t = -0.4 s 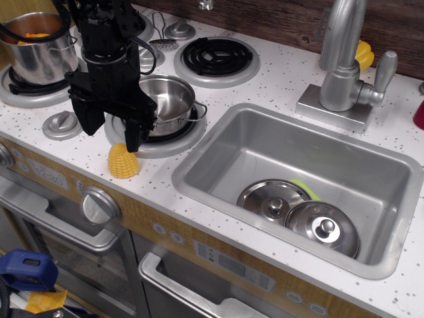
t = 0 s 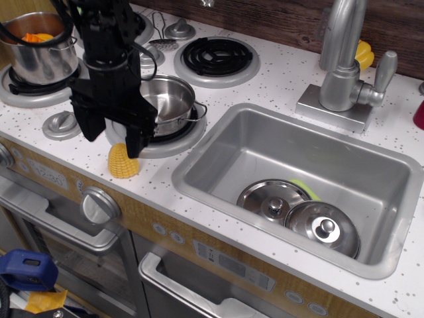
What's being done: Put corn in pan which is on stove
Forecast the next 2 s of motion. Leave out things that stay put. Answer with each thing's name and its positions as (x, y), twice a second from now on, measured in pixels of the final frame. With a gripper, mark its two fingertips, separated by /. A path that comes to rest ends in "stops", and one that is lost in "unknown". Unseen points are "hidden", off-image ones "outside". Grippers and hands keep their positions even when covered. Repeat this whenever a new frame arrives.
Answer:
yellow toy corn: (123, 161) (122, 160) (120, 158) (131, 137) (149, 102)
black robot gripper: (91, 140)/(132, 158) (94, 148)/(130, 163) (96, 155)/(127, 168) (109, 136)/(136, 149) (129, 100)/(154, 114)

